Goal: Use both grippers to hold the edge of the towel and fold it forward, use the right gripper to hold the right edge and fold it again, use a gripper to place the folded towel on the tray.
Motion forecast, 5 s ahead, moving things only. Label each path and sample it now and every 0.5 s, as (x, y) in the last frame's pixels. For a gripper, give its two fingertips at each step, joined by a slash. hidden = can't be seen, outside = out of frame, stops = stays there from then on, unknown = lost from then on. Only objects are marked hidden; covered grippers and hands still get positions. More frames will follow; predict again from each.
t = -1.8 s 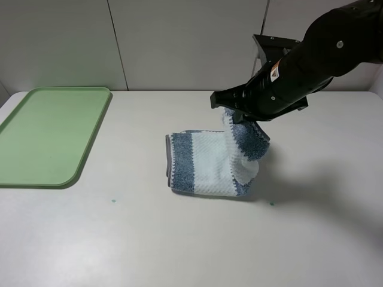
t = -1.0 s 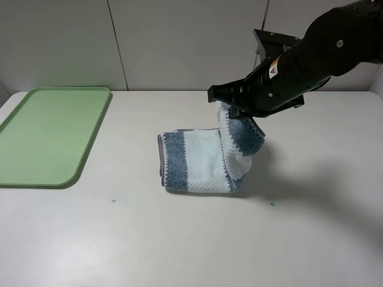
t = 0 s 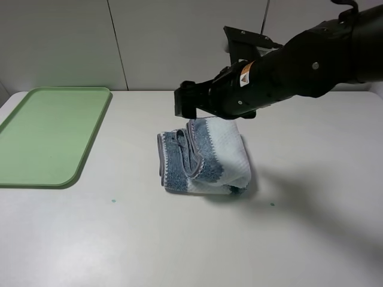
right gripper: (179, 116)/(214, 112) (158, 119)/(196, 115) (157, 125)/(196, 119) (161, 131)/(199, 123) (180, 142)/(217, 129) (235, 154)/(261, 140) (308, 157)/(315, 154) outside outside outside outside

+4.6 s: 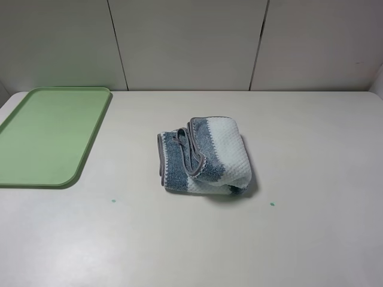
left gripper: outside outside outside outside outside (88, 117)/(30, 138) (121, 114)/(68, 132) (155, 117)/(107, 131) (173, 125)/(126, 135) (185, 129)/(139, 136) (191, 134)/(146, 142)

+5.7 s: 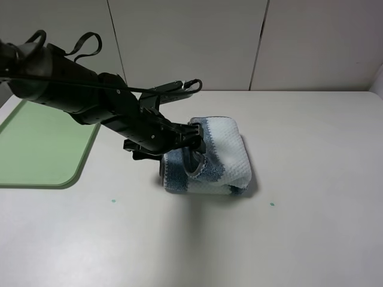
blue and white striped towel: (206, 157) (206, 157) (206, 157) (206, 156) (205, 156) (200, 158) (171, 148) (135, 138) (98, 132) (72, 129) (58, 127)
left gripper: (204, 150)/(162, 158) (203, 162)/(164, 168) (204, 162)/(166, 168) (195, 163)/(172, 168) (186, 165)/(178, 169) (181, 163)/(176, 167) (154, 148)/(149, 152) (120, 134)/(115, 138) (82, 130)/(77, 133) (54, 128)/(49, 132) (39, 126)/(35, 130)

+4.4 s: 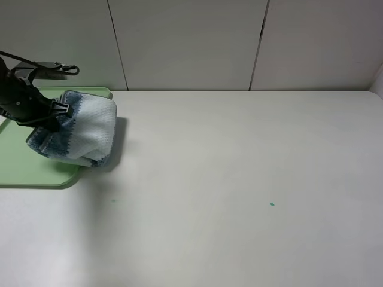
blue and white striped towel: (76, 130) (62, 128) (48, 126) (36, 126) (34, 132) stops
left gripper: (58, 129)/(53, 132) (44, 127)/(39, 130) (29, 125)/(24, 129) (21, 125)/(10, 129) (35, 129)/(0, 138) (33, 128)/(0, 136) (25, 120)/(0, 129) outside outside outside outside

